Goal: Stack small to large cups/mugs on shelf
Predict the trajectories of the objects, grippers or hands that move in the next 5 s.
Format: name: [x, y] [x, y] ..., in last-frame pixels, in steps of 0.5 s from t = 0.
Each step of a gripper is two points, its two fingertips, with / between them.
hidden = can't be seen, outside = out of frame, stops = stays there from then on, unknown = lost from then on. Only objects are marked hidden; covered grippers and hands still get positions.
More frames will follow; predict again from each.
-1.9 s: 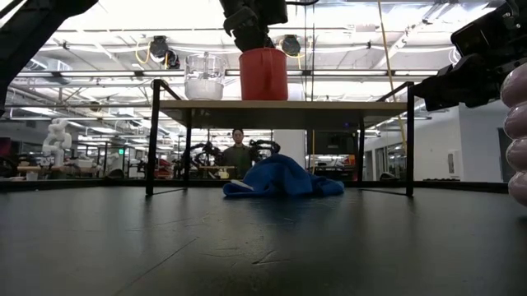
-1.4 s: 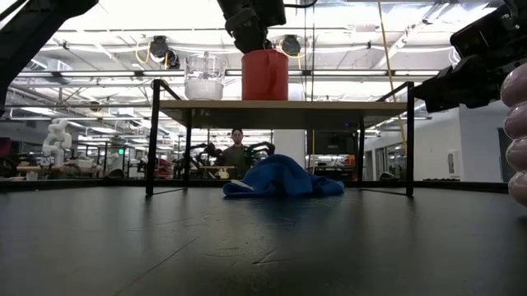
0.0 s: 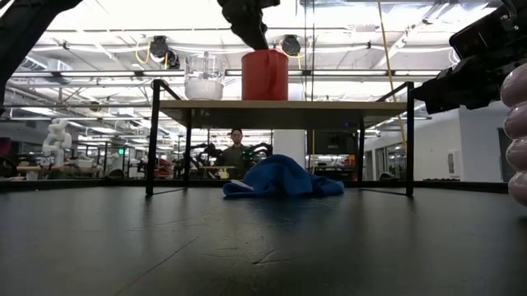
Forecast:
left gripper: [266, 56]/[270, 58] [258, 52]/[261, 53] [230, 22]/[245, 19] [202, 13]/[226, 6] [184, 19]/[213, 7] [172, 19]/[188, 3] [148, 33]/[167, 10] [128, 55]/[155, 30] [116, 75]/[140, 54] [108, 86]/[127, 68] [106, 93]/[126, 78]
right gripper: [428, 113]/[411, 92] [428, 114]/[411, 93] [428, 114]/[411, 94] [428, 114]/[411, 95] [428, 114]/[411, 94] [428, 114]/[411, 94] [428, 114]/[411, 94] [427, 111]/[410, 90] [425, 104]/[409, 77] [422, 92]/[408, 56] [423, 91]/[409, 53]

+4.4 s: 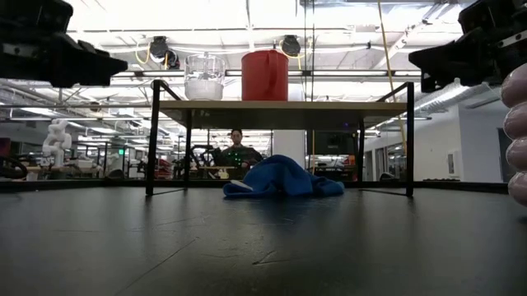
pink ribbed mug: [520, 136] [520, 136] [520, 136] [520, 136] [520, 136] [520, 136] [520, 136] [520, 126] [520, 109] [520, 95] [513, 82]
left gripper: [109, 84]/[128, 65] [106, 95]/[126, 79] [107, 88]/[127, 75] [107, 91]/[126, 79] [106, 94]/[125, 83] stops
right gripper: [422, 92]/[408, 57] [422, 90]/[408, 53] [423, 95]/[413, 56] [425, 73]/[407, 45] [429, 59]/[403, 39] [445, 62]/[414, 44] [487, 95]/[422, 69] [504, 107]/[424, 79] [505, 105]/[422, 78] [505, 102]/[419, 77] [493, 84]/[409, 61]

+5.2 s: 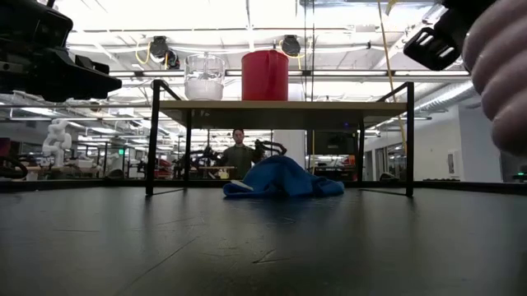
pink ribbed mug: [509, 72] [497, 49] [495, 75] [496, 96] [499, 116] [460, 94] [422, 74] [392, 66] [363, 58] [349, 48] [346, 61]
left gripper: [105, 97]/[122, 84] [105, 99]/[121, 87] [105, 99]/[121, 87] [105, 99]/[121, 87] [105, 99]/[121, 87] [105, 99]/[121, 88] [105, 99]/[121, 88] [104, 99]/[120, 90] [103, 99]/[120, 92] [104, 101]/[119, 98] [104, 106]/[117, 103]
right gripper: [486, 72]/[404, 51] [478, 35]/[410, 16] [487, 58]/[429, 50] [494, 78]/[438, 72] [498, 95]/[440, 86] [471, 70]/[436, 62] [444, 50]/[427, 42] [414, 45]/[402, 39] [385, 40]/[376, 35] [366, 32]/[360, 28] [355, 44]/[349, 42]

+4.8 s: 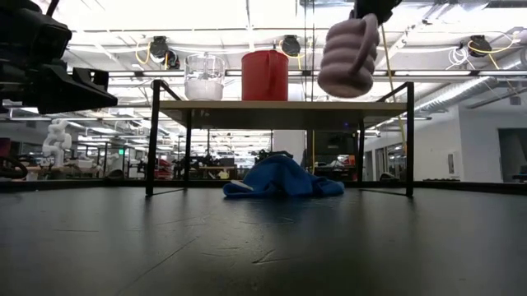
pink ribbed mug: [349, 57] [342, 67] [338, 73] stops
right gripper: [359, 39]/[353, 37] [349, 50]/[343, 48] [343, 56]/[337, 55] [343, 56]/[337, 55] [344, 56]/[337, 55] [344, 56]/[336, 55] [342, 52]/[334, 50] [349, 30]/[343, 27] [367, 8]/[360, 4] [400, 30]/[387, 24] [423, 52]/[405, 39]

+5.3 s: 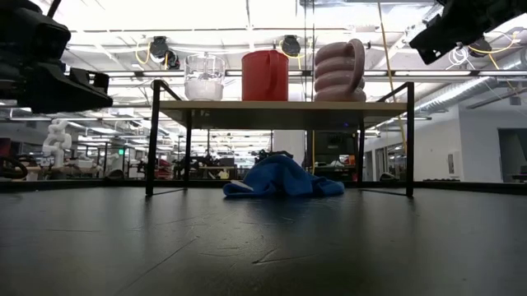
left gripper: [104, 105]/[114, 102] [107, 91]/[112, 78] [107, 91]/[116, 77] [107, 88]/[116, 71] [108, 85]/[116, 62] [113, 91]/[124, 69] [117, 98]/[131, 76] [122, 104]/[139, 83] [122, 104]/[138, 81] [122, 103]/[136, 79] [123, 102]/[135, 76]
right gripper: [427, 64]/[409, 44] [429, 80]/[416, 50] [431, 88]/[420, 60] [430, 102]/[421, 73] [430, 116]/[422, 86] [427, 114]/[416, 84] [423, 112]/[409, 81] [420, 109]/[403, 79] [420, 109]/[405, 75] [420, 108]/[408, 72] [420, 108]/[411, 68]

